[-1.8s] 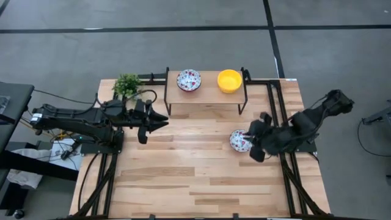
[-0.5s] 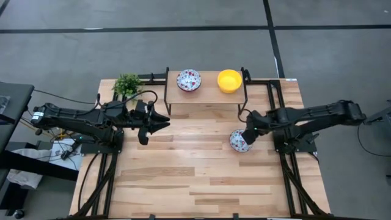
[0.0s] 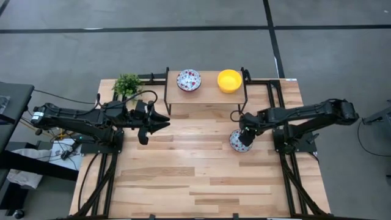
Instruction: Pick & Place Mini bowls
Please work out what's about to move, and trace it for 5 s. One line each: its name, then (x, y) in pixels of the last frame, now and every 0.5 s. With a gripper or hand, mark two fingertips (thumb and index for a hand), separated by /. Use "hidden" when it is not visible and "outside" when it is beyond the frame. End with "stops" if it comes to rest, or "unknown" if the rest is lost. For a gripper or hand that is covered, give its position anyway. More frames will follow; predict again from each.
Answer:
floral patterned mini bowl: (241, 141) (241, 141) (238, 142) (235, 144) (233, 145) (224, 145) (215, 144) (205, 143) (194, 141) stops
robot's left gripper: (171, 120)/(170, 124) (171, 120)/(170, 124) (171, 120)/(170, 124) (171, 120)/(170, 124) (170, 116)/(169, 120) (178, 120)/(178, 124) (178, 122)/(178, 126) (173, 121)/(172, 126) (180, 133)/(177, 136) (183, 140)/(180, 142) (183, 145)/(180, 147)
robot's right gripper: (246, 135)/(250, 131) (246, 135)/(249, 131) (247, 135)/(249, 134) (247, 136)/(248, 135) (240, 138)/(240, 138) (231, 136)/(231, 136) (223, 138)/(223, 138) (207, 135)/(207, 135) (201, 133)/(201, 133) (201, 134)/(201, 134) (199, 135)/(199, 135)

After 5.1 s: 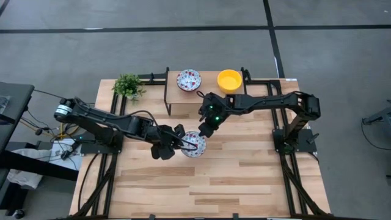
floral patterned mini bowl: (193, 144) (192, 148) (193, 148) (192, 147) (192, 145) (192, 142) (186, 123) (183, 99) (182, 84) (183, 75) (184, 73)
robot's left gripper: (183, 145)/(180, 148) (184, 148)/(181, 150) (183, 152)/(182, 152) (182, 151)/(182, 151) (182, 151)/(182, 151) (183, 147)/(182, 147) (182, 133)/(182, 133) (180, 110)/(180, 110) (177, 94)/(177, 94) (180, 85)/(180, 85) (179, 83)/(179, 83)
robot's right gripper: (199, 136)/(199, 136) (199, 139)/(199, 139) (198, 138)/(198, 138) (198, 138)/(198, 138) (198, 139)/(199, 137) (203, 128)/(205, 126) (219, 122)/(221, 119) (229, 120)/(232, 116) (230, 133)/(232, 130) (225, 136)/(227, 132) (221, 133)/(224, 129)

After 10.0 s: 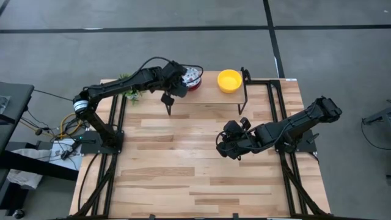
robot's left gripper: (184, 86)/(183, 88) (185, 87)/(184, 89) (185, 87)/(184, 89) (185, 85)/(183, 89) (184, 84)/(182, 87) (185, 85)/(183, 88) (183, 84)/(182, 88) (186, 69)/(186, 73) (193, 62)/(193, 67) (193, 57)/(194, 61) (193, 61)/(194, 65)

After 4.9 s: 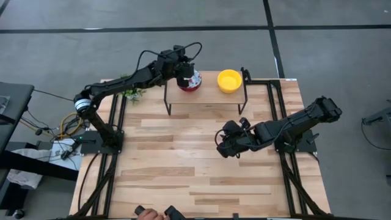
human hand: (167, 217)/(156, 212) (167, 218)/(156, 213) (164, 219)/(156, 214) (158, 219)/(153, 215) outside outside outside outside outside outside outside
robot's left gripper: (193, 59)/(194, 63) (194, 61)/(195, 65) (195, 60)/(195, 64) (194, 59)/(195, 63) (190, 63)/(192, 67) (170, 96)/(170, 101) (159, 118)/(158, 122) (158, 124)/(157, 129) (156, 126)/(155, 130) stops
robot's right gripper: (221, 135)/(224, 132) (221, 135)/(224, 132) (219, 134)/(222, 130) (217, 131)/(220, 127) (220, 121)/(223, 118) (220, 125)/(221, 120) (222, 124)/(223, 119) (223, 130)/(224, 125) (225, 137)/(225, 132) (237, 135)/(236, 130) (272, 129)/(268, 123)

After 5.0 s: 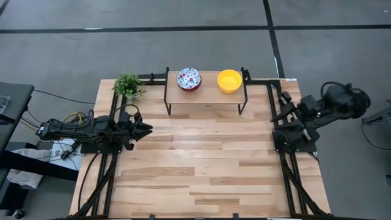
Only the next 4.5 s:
robot's right gripper: (272, 129)/(268, 123) (261, 136)/(258, 131) (252, 144)/(250, 140) stops

